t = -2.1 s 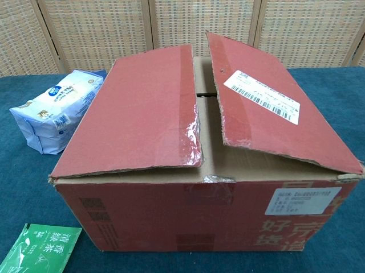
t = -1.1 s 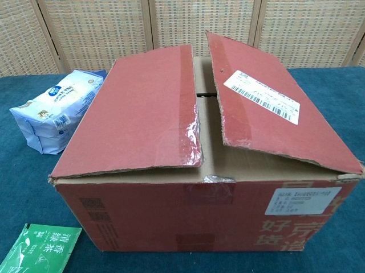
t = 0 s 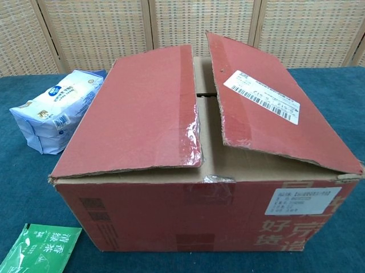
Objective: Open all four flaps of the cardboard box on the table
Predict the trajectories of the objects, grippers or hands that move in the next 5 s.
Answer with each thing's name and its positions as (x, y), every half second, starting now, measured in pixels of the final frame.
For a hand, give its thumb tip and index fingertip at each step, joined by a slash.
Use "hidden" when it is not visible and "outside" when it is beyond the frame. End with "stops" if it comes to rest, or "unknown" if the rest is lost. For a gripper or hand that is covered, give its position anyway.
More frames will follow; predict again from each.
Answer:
right robot hand: outside outside (256, 6)/(198, 49) (242, 34)/(192, 79) (239, 47)/(198, 90) (245, 42)/(215, 90) (257, 28)/(232, 78) (282, 0)/(252, 48) outside outside outside

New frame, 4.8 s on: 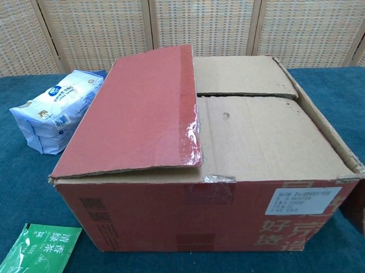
left robot hand: outside outside outside (70, 14)/(143, 40) (165, 37)/(213, 75) (186, 63)/(218, 102) (183, 60)/(205, 105) (175, 44)/(196, 92) (154, 7)/(179, 64) (116, 1)/(146, 38) outside

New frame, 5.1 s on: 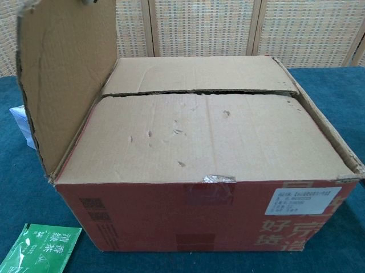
left robot hand: outside outside outside (80, 72)/(125, 18) (105, 83)/(146, 29) (124, 96)/(162, 40) (132, 103)/(167, 45) (135, 95)/(165, 38) (123, 39)/(151, 7) outside outside

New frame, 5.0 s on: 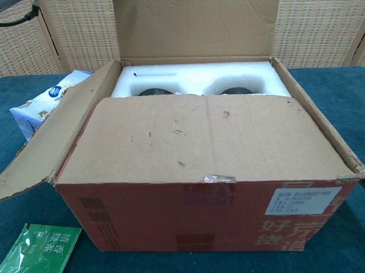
left robot hand: outside outside (131, 2)/(137, 23) (133, 48)/(137, 69) (136, 71)/(139, 93) (140, 80)/(142, 100) (137, 50)/(143, 76) (121, 13)/(135, 46) outside (37, 0)/(63, 64) (35, 0)/(60, 57)

